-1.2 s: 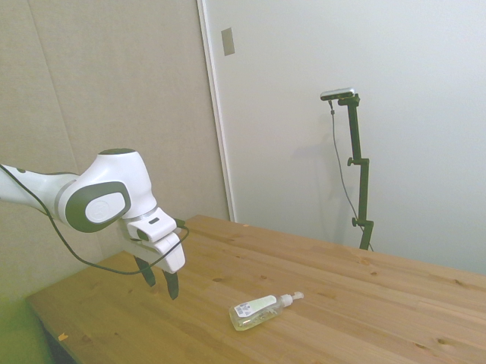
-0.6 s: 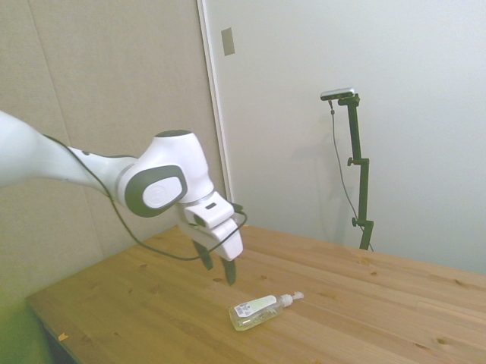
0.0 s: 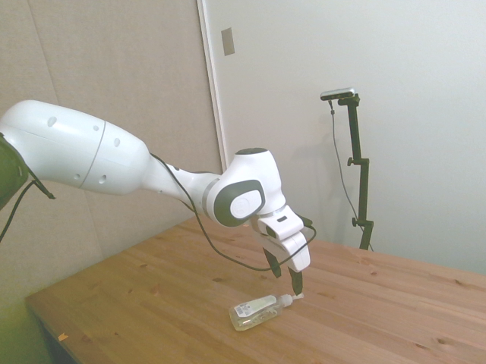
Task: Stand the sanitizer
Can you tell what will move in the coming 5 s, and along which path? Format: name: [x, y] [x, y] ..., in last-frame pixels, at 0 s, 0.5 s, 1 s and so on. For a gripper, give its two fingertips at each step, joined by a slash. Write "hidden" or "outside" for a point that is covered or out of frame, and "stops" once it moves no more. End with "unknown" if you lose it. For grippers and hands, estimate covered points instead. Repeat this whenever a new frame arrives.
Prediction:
clear sanitizer pump bottle: [262, 310] [262, 310] [262, 310] [262, 310] [266, 305] [277, 285] [300, 253] [292, 257] [284, 269] stops
gripper: [296, 290]/[278, 274] [306, 304]/[289, 287] [307, 308]/[290, 291] [302, 303]/[293, 294] [302, 298]/[301, 297] [300, 257]/[299, 257] [308, 216]/[308, 216] [287, 233]/[287, 233] [283, 239]/[283, 239] [283, 243]/[281, 239] [279, 246]/[275, 237]

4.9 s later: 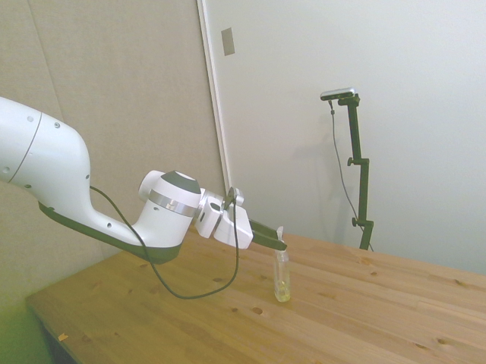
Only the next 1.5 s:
gripper: [281, 245]/[278, 237] [270, 256]/[263, 243] [243, 277]/[231, 267] [238, 280]/[216, 273]

